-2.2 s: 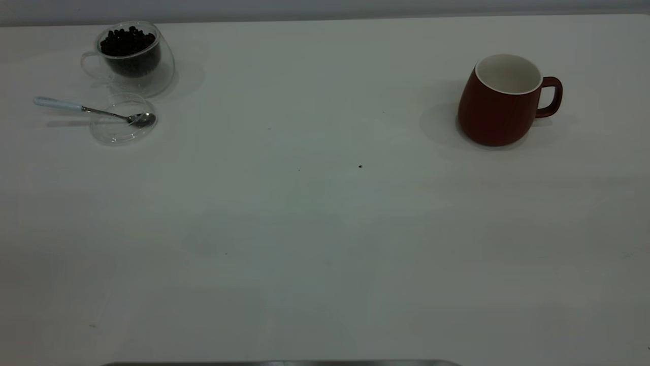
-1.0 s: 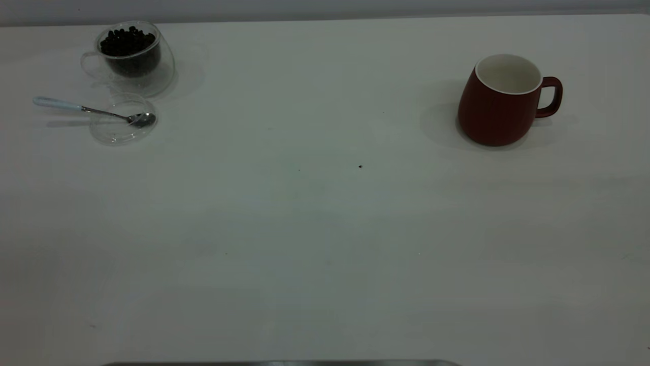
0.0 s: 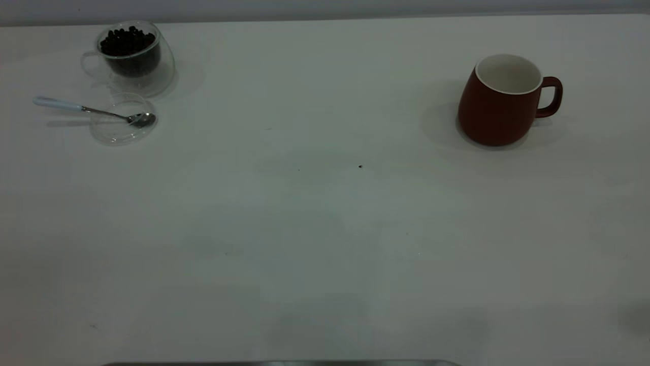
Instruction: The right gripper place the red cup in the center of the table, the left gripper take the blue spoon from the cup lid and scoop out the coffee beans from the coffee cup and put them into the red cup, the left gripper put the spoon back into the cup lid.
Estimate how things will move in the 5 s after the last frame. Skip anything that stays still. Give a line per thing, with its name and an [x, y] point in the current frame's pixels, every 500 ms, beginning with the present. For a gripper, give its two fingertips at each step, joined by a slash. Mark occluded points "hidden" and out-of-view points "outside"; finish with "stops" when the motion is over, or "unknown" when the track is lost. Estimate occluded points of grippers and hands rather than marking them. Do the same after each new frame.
red cup: [505, 100] [505, 100] [505, 100] [505, 100] [503, 100] [496, 100] [478, 100] [446, 107] [406, 117] [364, 125] [363, 126]
robot's right gripper: outside outside [617, 92]/[639, 62] [575, 100]/[585, 70] [564, 100]/[570, 69] [541, 99]/[546, 68] [521, 107]/[525, 76] [492, 111]/[494, 79] [447, 122]/[445, 89] [400, 128]/[398, 93] [423, 56]/[439, 24]

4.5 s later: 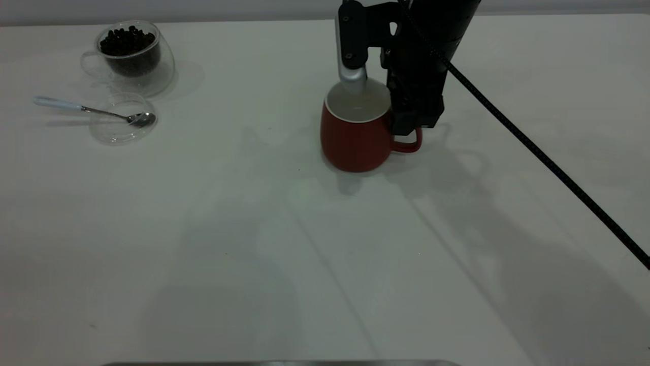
robot's right gripper: [401, 128]/[398, 93] [420, 62]/[435, 29] outside outside outside outside outside outside outside stops

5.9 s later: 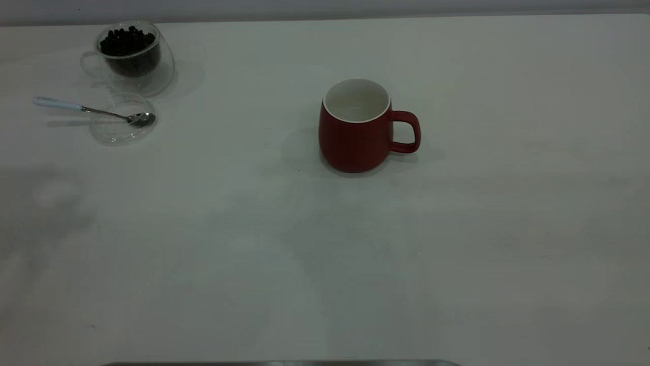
robot's left gripper: outside outside outside outside [5, 119]/[23, 100] [29, 113]/[43, 92] [36, 104]/[48, 81] [59, 109]/[71, 87] [71, 111]/[80, 91] stops

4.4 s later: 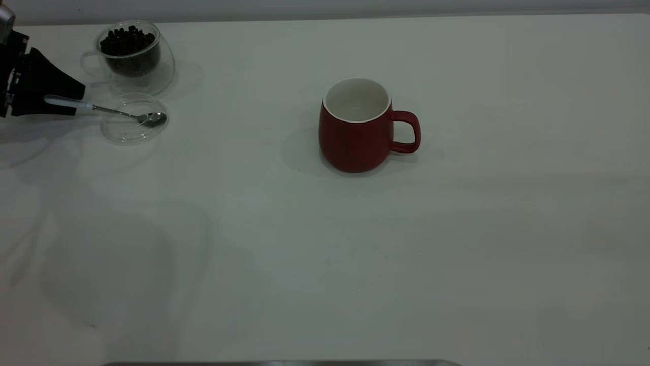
blue-handled spoon: [106, 111] [107, 111] [107, 110] [110, 110] [115, 111] [120, 112] [120, 111] [119, 109] [120, 105] [121, 101] [128, 101]
clear glass cup lid: [134, 120] [135, 120] [136, 120] [138, 120] [144, 120] [149, 120] [148, 120] [148, 120] [149, 120] [150, 120] [157, 120]
robot's left gripper: [72, 109]/[79, 92] [73, 108]/[79, 94] [61, 102]/[67, 90] [64, 101]/[70, 90] [69, 105]/[77, 91] [83, 118]/[91, 104] [86, 112]/[94, 97] [84, 101]/[89, 90] [83, 97]/[88, 88] [74, 77]/[78, 67] [79, 85]/[84, 75]

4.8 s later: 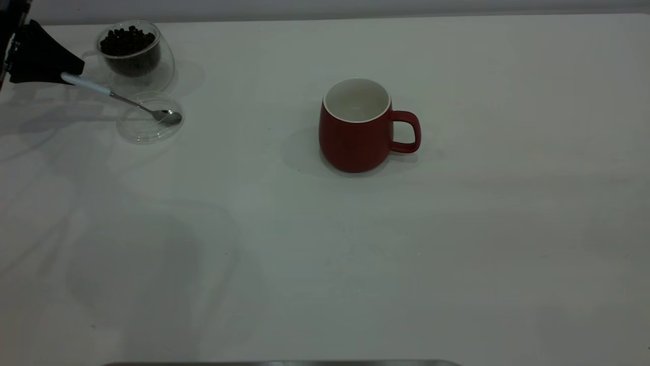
blue-handled spoon: [122, 99] [136, 103] [146, 103] [158, 100] [155, 97] [152, 94] [142, 76] [130, 48] [114, 10] [84, 0] [65, 3]
clear glass cup lid: [150, 120] [165, 120] [175, 120] [186, 120] [188, 118] stops
robot's left gripper: [74, 78]/[79, 68] [89, 86]/[95, 76] [100, 87]/[106, 77] [113, 80]/[118, 72] [116, 74]/[119, 69] [115, 73]/[118, 67] [98, 54]/[101, 48] [83, 17]/[86, 11] outside outside outside

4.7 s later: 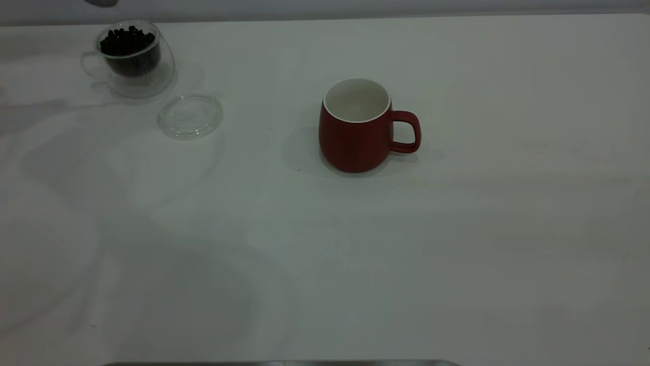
blue-handled spoon: [66, 0] [64, 5] [61, 11] [59, 16] [73, 19] [76, 27] [74, 32] [65, 33] [65, 25] [71, 13] [104, 11]
spoonful of coffee beans: [124, 46] [124, 46] [124, 46] [124, 46] [124, 46] [124, 46] [123, 46] [122, 45] [124, 35] [128, 20] [161, 20]
robot's left gripper: outside outside outside outside outside [25, 7]/[27, 3] [30, 16]/[32, 11] [16, 19]/[18, 13] [4, 8]/[5, 1] outside outside

